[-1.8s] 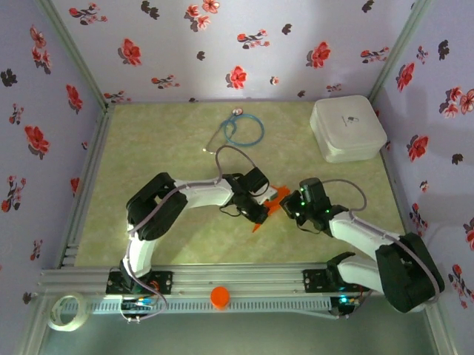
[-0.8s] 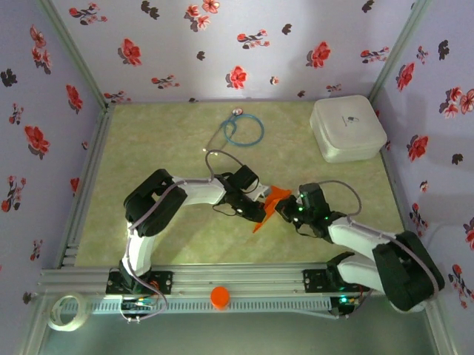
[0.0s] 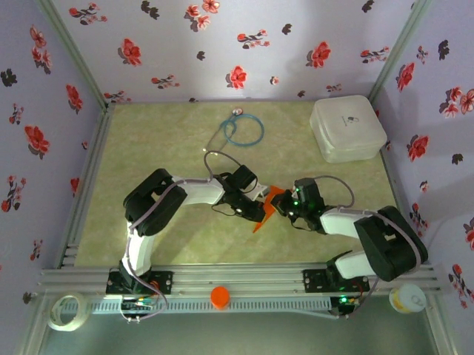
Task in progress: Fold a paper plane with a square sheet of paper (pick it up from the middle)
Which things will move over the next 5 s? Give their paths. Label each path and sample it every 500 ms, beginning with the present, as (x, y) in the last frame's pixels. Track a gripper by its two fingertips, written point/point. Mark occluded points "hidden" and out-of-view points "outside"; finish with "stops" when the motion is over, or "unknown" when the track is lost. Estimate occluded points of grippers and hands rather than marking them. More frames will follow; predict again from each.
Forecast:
robot's left gripper: (264, 221)/(264, 221) (263, 221)/(263, 221) (263, 220)/(263, 220) (255, 216)/(259, 217) (259, 215)/(262, 215) (260, 218)/(260, 218) (260, 220)/(260, 220) (258, 223)/(260, 223) stops

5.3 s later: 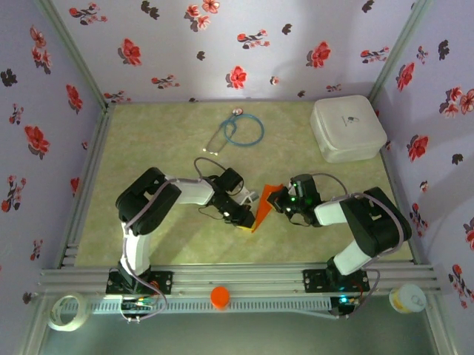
robot's left gripper: (254, 229)/(255, 229) (248, 227)/(250, 227) (263, 205)/(263, 205) (267, 211)/(267, 211) (266, 219)/(266, 219) (261, 224)/(261, 224) (256, 222)/(256, 222) (267, 218)/(267, 218) (261, 228)/(261, 228) (252, 233)/(252, 233) (259, 212)/(259, 212)

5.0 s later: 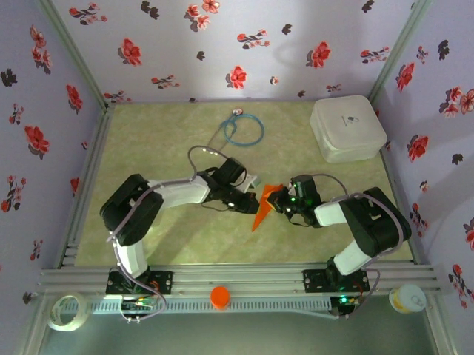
orange paper plane: (267, 203) (267, 203) (265, 204) (264, 204) (264, 203) (264, 203) (264, 202) (261, 205) (258, 209) stops
robot's left gripper: (259, 213)/(259, 213) (263, 213)/(263, 213) (261, 215)/(261, 215) (261, 215)/(261, 215) (261, 215)/(261, 215) (262, 214)/(262, 214) (262, 214)/(262, 214) (261, 214)/(261, 214) (256, 221)/(256, 221) stops
robot's right gripper: (268, 200)/(268, 200) (267, 200)/(268, 200) (273, 193)/(273, 193) (267, 202)/(267, 203) (268, 198)/(268, 198) (267, 193)/(268, 194) (274, 182)/(275, 183) (283, 171)/(284, 171) (272, 195)/(273, 195) (263, 197)/(264, 197) (265, 199)/(265, 200)

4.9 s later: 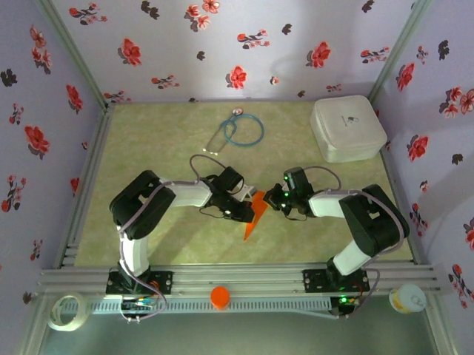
robot's left gripper: (254, 222)/(254, 222) (262, 214)/(262, 214) (258, 219)/(258, 219) (249, 226)/(250, 226) (253, 215)/(253, 215) (255, 215)/(255, 215) (255, 215)/(255, 215) (255, 214)/(255, 214) (255, 214)/(255, 214) (259, 210)/(259, 210) (260, 211)/(260, 211)
robot's right gripper: (265, 199)/(265, 200) (264, 199)/(265, 199) (264, 199)/(264, 199) (263, 198)/(264, 199) (263, 198)/(263, 198) (263, 197)/(263, 198) (260, 198)/(260, 199) (272, 188)/(273, 189) (266, 191)/(266, 191) stops

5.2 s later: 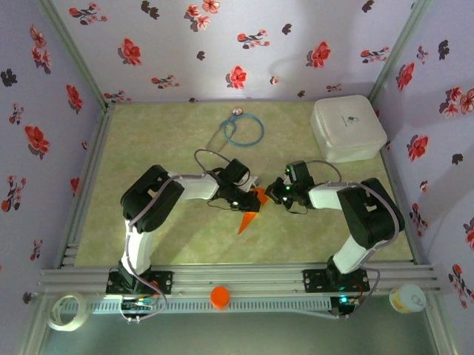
orange paper plane: (254, 206) (253, 205) (253, 205) (253, 205) (253, 205) (254, 206) (254, 206) (253, 206) (248, 205) (242, 204) (229, 202)
robot's left gripper: (260, 212)/(260, 212) (251, 218)/(252, 218) (244, 209)/(246, 209) (236, 207)/(239, 206) (241, 210)/(244, 210) (244, 213)/(248, 212) (245, 214)/(249, 214) (246, 215)/(250, 215) (250, 213)/(251, 212) (242, 210)/(243, 210) (227, 208)/(229, 208)
robot's right gripper: (266, 194)/(266, 195) (266, 194)/(266, 195) (267, 188)/(271, 192) (260, 205)/(265, 209) (259, 208)/(262, 211) (259, 209)/(262, 211) (258, 209)/(260, 211) (258, 209)/(260, 211) (253, 208)/(255, 210) (255, 206)/(258, 209) (257, 205)/(260, 208)

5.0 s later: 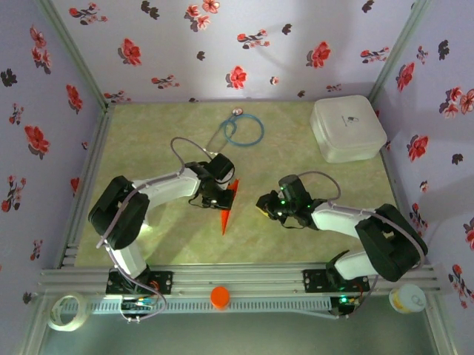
robot's left gripper: (228, 208)/(229, 208) (225, 209)/(227, 210) (226, 211)/(229, 211) (226, 212)/(229, 212) (225, 212)/(229, 213) (227, 211)/(234, 212) (228, 212)/(237, 211) (231, 208)/(242, 207) (229, 195)/(241, 194) (165, 179)/(187, 175) (125, 171)/(150, 165)
robot's right gripper: (257, 205)/(260, 208) (257, 205)/(260, 208) (258, 206)/(261, 209) (258, 207)/(261, 209) (259, 203)/(262, 206) (261, 206)/(265, 209) (264, 209)/(268, 213) (271, 207)/(275, 211) (286, 190)/(296, 196) (318, 169)/(342, 174) (317, 167)/(340, 170)

